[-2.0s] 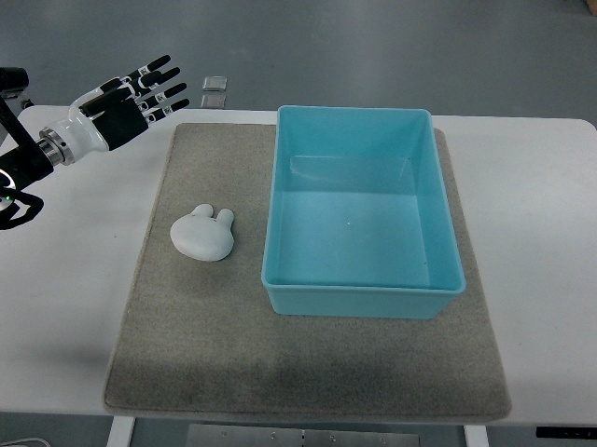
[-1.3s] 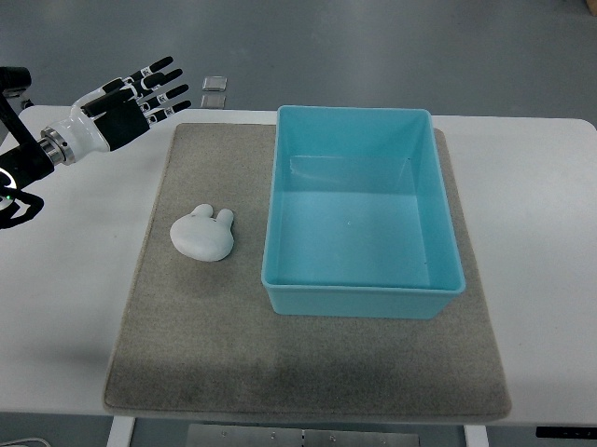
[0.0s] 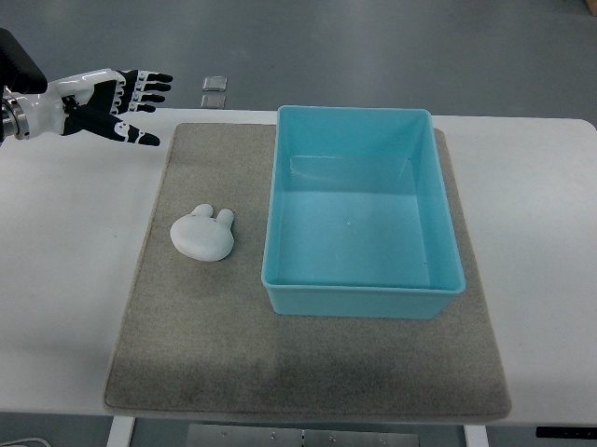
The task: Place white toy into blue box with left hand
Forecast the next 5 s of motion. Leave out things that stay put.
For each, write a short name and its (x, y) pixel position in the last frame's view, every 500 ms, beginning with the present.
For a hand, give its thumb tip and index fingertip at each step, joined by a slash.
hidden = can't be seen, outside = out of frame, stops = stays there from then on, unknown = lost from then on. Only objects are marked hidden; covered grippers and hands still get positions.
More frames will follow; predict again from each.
white bunny plush toy: (202, 234) (202, 234) (202, 234) (202, 234) (202, 234) (202, 234) (201, 235) (199, 236) (194, 219) (180, 171) (210, 122)
black and white robot hand: (160, 142)/(173, 78) (157, 178)/(186, 109) (162, 216)/(199, 147) (171, 237)/(212, 170) (180, 259)/(225, 193) (188, 270)/(233, 211) (194, 265)/(232, 220) (199, 257)/(225, 227) (199, 234)/(214, 206) (185, 187)/(200, 157) (214, 140)/(233, 108)

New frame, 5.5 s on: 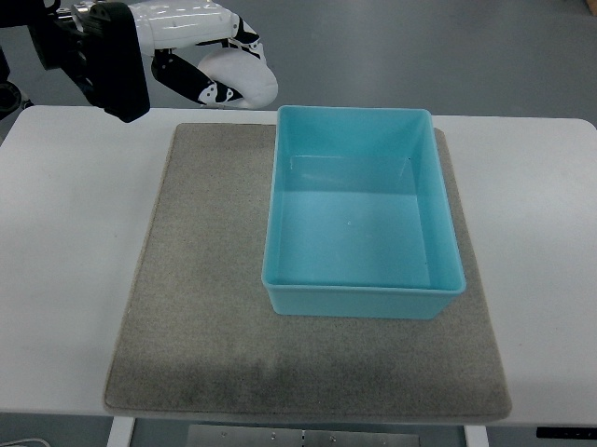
white bunny plush toy: (238, 76) (297, 113) (335, 147) (340, 180) (334, 212) (328, 222) (325, 211) (327, 207) stops
black and white robot hand: (243, 96)/(265, 61) (300, 132)/(324, 98) (335, 166)/(360, 134) (341, 186)/(376, 144) (337, 200)/(388, 140) (326, 179)/(371, 99) (290, 125)/(311, 43) (234, 89)/(245, 29) (197, 72)/(201, 31) (180, 76)/(188, 57) (171, 67)/(180, 48)

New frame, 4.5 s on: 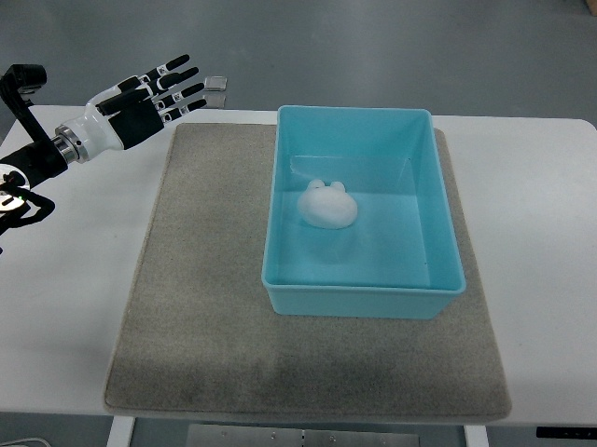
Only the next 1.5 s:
black and white robot hand: (180, 76)/(188, 57) (171, 67)/(180, 47) (167, 68)/(176, 49) (163, 69)/(172, 51)

